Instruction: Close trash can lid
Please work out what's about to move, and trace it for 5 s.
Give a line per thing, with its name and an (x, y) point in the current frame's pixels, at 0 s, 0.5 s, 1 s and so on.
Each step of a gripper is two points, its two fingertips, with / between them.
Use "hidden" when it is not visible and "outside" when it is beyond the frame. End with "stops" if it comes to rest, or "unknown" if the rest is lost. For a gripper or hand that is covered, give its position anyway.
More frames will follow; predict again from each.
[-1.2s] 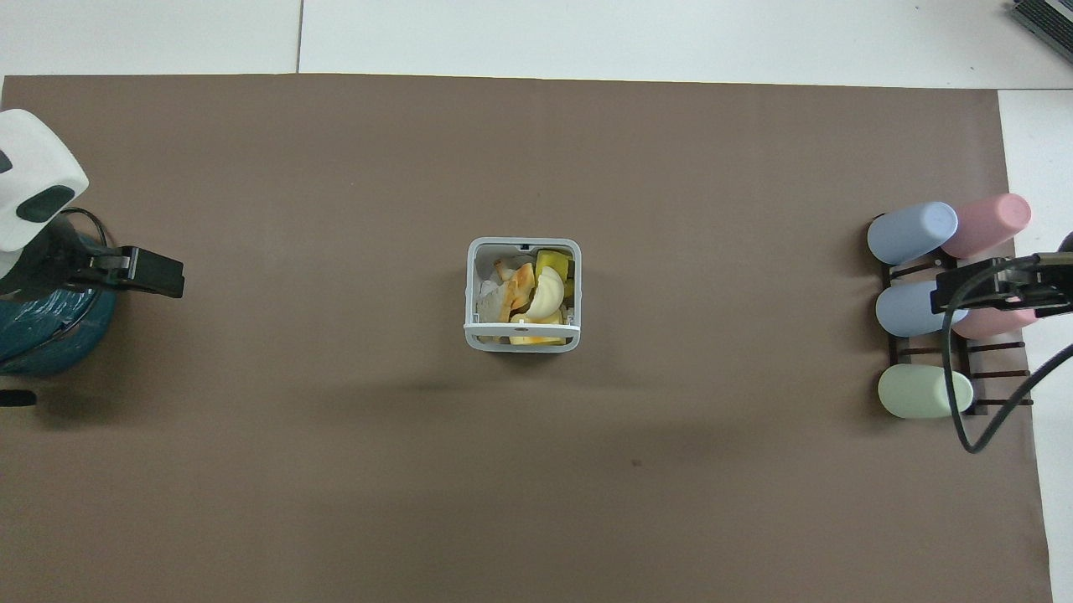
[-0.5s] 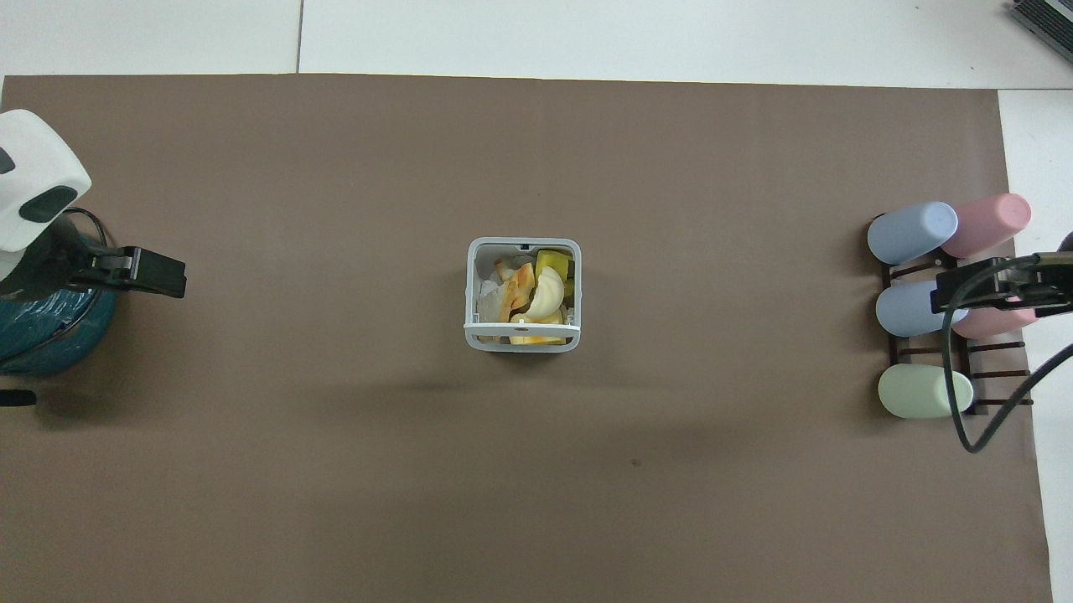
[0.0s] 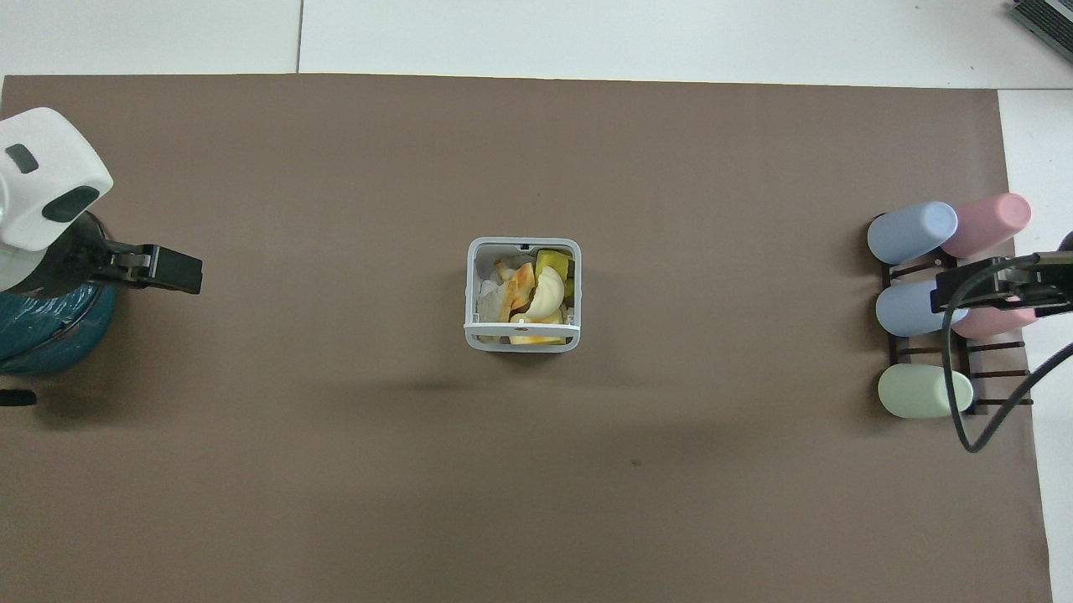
white trash can lid: (523, 333) (523, 333) (523, 333) (523, 333) (523, 333) (523, 333) (523, 313) (523, 300) stops
robot's left gripper: (187, 277)/(95, 271) (200, 278)/(161, 280) (269, 315)/(268, 315) (359, 328)/(358, 329) (453, 360)/(452, 361) (491, 356)/(491, 357) (482, 291)/(482, 292) (479, 254)/(479, 255) (488, 250)/(488, 251) (492, 249)/(492, 250) (507, 255)/(507, 256)

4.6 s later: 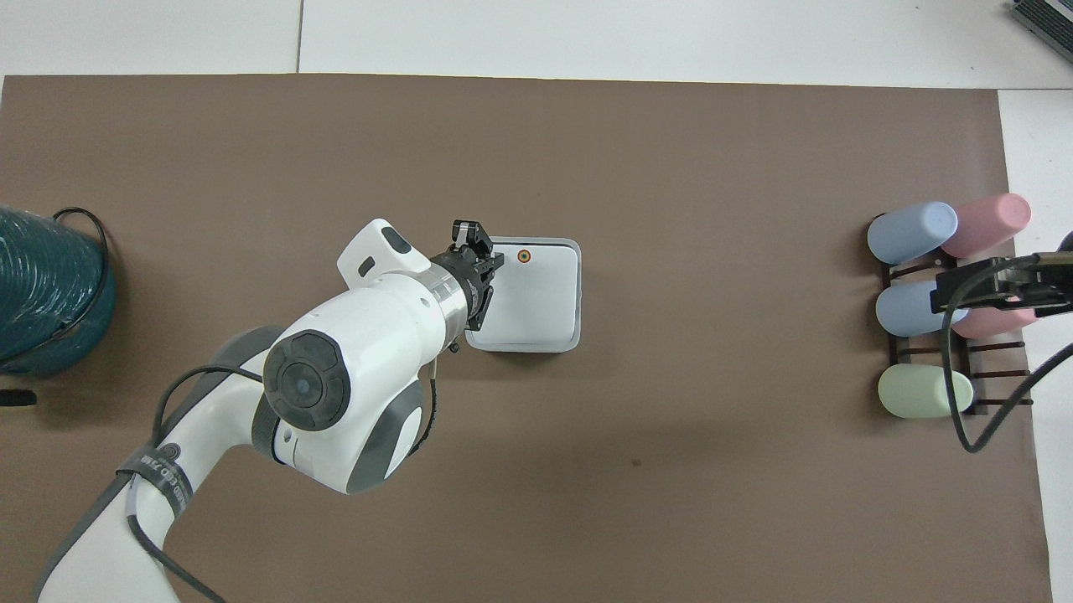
robot's left gripper: (495, 250)/(495, 251) (508, 255)/(508, 256) (508, 255)/(508, 256) (510, 253)/(510, 254) (482, 221)/(482, 222) (404, 202)/(403, 203) (339, 230)/(338, 231) (232, 268)/(230, 268) (154, 295)/(146, 295) (162, 282)/(113, 281) (168, 260)/(80, 253)

